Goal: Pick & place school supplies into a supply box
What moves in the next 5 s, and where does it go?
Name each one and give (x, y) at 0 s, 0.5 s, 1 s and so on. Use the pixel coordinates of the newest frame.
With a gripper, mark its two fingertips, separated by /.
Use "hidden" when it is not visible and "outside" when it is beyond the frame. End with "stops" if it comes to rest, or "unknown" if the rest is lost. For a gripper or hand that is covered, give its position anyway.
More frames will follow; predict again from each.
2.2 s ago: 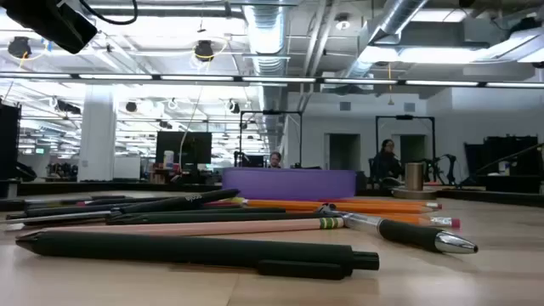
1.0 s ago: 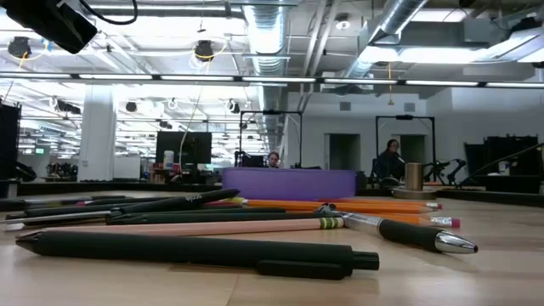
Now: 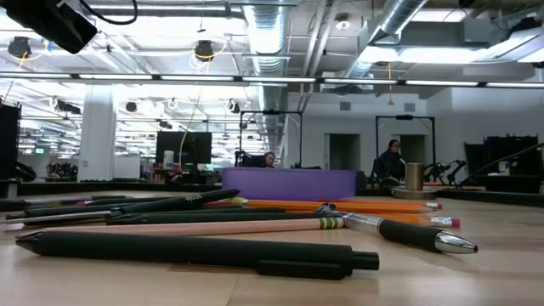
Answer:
orange pencil with pink eraser: (379, 203) (379, 203) (379, 203) (379, 203) (379, 203) (379, 203) (379, 203) (379, 203) (379, 203) (379, 203) (401, 204)
robot's left gripper: (81, 48)/(81, 48) (81, 48)/(81, 48) outside outside (177, 44)/(177, 44) (186, 35)/(186, 35) stops
robot's right gripper: outside outside outside outside (402, 120)/(403, 121) (413, 168)/(413, 170) (428, 187)/(426, 189) (436, 207)/(433, 204) (434, 207)/(432, 203) (440, 224)/(436, 219) (439, 212)/(439, 211)

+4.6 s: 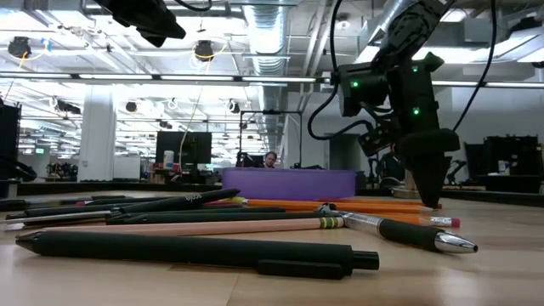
orange pencil with pink eraser: (379, 203) (406, 205) (433, 206) (441, 208) (442, 209) (440, 210) (439, 210) (414, 156) (327, 124) (294, 162) hidden
robot's right gripper: (439, 224)/(435, 219) (443, 212)/(443, 211) (503, 209)/(503, 209) (511, 212)/(511, 212) (499, 216)/(498, 216) (496, 221)/(488, 220) (495, 229)/(495, 229) (469, 168)/(469, 168) (358, 138)/(358, 138) (337, 177)/(337, 177) (336, 177)/(334, 177)

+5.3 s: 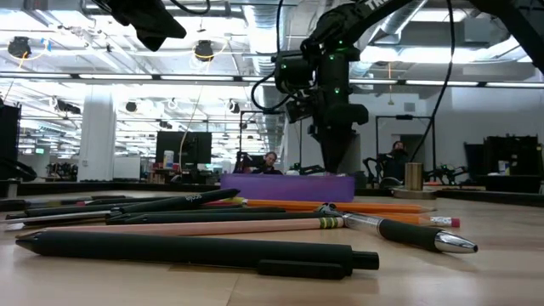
robot's left gripper: (186, 34)/(186, 34) (186, 34)/(186, 34) (186, 34)/(186, 34) (186, 34)/(186, 34) (186, 34)/(186, 34) (186, 34)/(186, 34) (186, 34)/(186, 34) (186, 35)/(186, 35) (179, 29)/(179, 29) (172, 17)/(172, 17) (175, 14)/(175, 14)
robot's right gripper: (332, 173)/(329, 173) (328, 173)/(324, 172) (326, 176)/(322, 175) (326, 178)/(322, 177) (330, 191)/(327, 190) (320, 182)/(319, 182) (320, 182)/(318, 182) (323, 122)/(322, 124) (333, 105)/(333, 111) (298, 76)/(289, 80) (275, 116)/(263, 115)

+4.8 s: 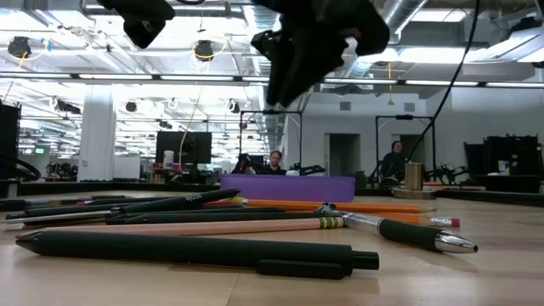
black pen with white logo: (177, 202) (177, 202) (177, 202) (177, 202) (176, 203) (176, 205) (183, 197) (236, 156) (260, 144) hidden hidden
robot's left gripper: (174, 14)/(174, 14) (175, 12)/(175, 12) (175, 14)/(175, 13) (175, 13)/(175, 13) (175, 13)/(175, 13) (175, 13)/(175, 13) (175, 13)/(175, 13) (175, 13)/(175, 13) (168, 23)/(168, 23) stops
robot's right gripper: (279, 106)/(268, 106) (254, 144)/(241, 141) (226, 147)/(210, 142) (218, 181)/(202, 175) (219, 195)/(203, 190) (220, 208)/(212, 205) (232, 194)/(230, 194) (271, 138)/(270, 138) (280, 144)/(279, 145) (289, 145)/(288, 146) (302, 143)/(300, 146)

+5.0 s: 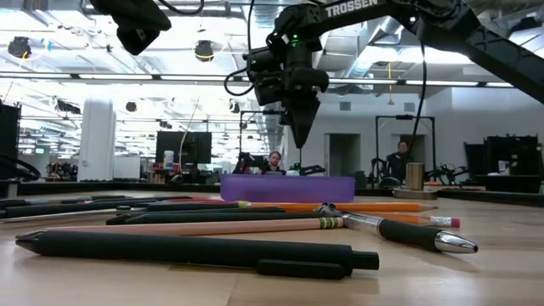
orange pencil with yellow eraser cap: (333, 207) (333, 207) (333, 207) (333, 207) (333, 207) (333, 206) (333, 206) (333, 206) (329, 201) (329, 184) (333, 176)
orange pencil with pink eraser: (360, 216) (360, 216) (360, 216) (360, 216) (360, 216) (360, 216) (357, 216) (354, 216) (350, 211) (347, 213) (357, 209)
scissors with red and gray handles: (122, 210) (122, 210) (122, 210) (122, 210) (122, 210) (122, 210) (122, 210) (122, 210) (94, 211) (87, 212) (87, 212)
robot's left gripper: (170, 26)/(170, 26) (170, 26)/(170, 26) (155, 28)/(155, 28) (140, 32)/(140, 32) (135, 32)/(135, 32) (127, 28)/(127, 28) stops
robot's right gripper: (302, 143)/(300, 146) (330, 38)/(329, 45) (363, 72)/(365, 79) (345, 160)/(348, 162) (361, 159)/(366, 165) (371, 195)/(376, 195) (362, 197)/(367, 196) (363, 225)/(366, 221) (369, 219)/(369, 219) (364, 198)/(364, 198) (376, 189)/(376, 189)

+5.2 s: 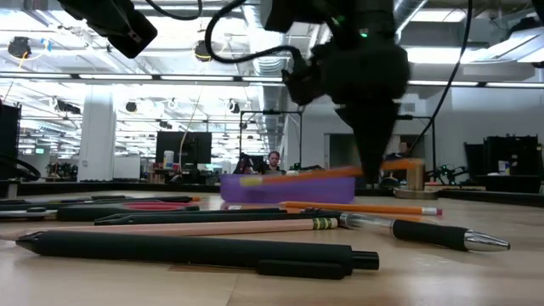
orange pencil with yellow eraser cap: (334, 173) (303, 132) (294, 153) hidden hidden hidden hidden hidden hidden hidden hidden
orange pencil with pink eraser: (361, 207) (360, 207) (360, 207) (360, 207) (360, 207) (360, 207) (360, 207) (360, 207) (360, 207) (362, 207) (384, 212)
robot's right gripper: (365, 178)/(365, 178) (326, 143)/(326, 143) (313, 162)/(313, 162) (310, 167)/(312, 167) (348, 166)/(349, 167) (380, 162)/(378, 162) (423, 172)/(423, 174) (421, 196)/(421, 197) (435, 231)/(434, 230) (442, 231)/(442, 231) (461, 195)/(461, 195)

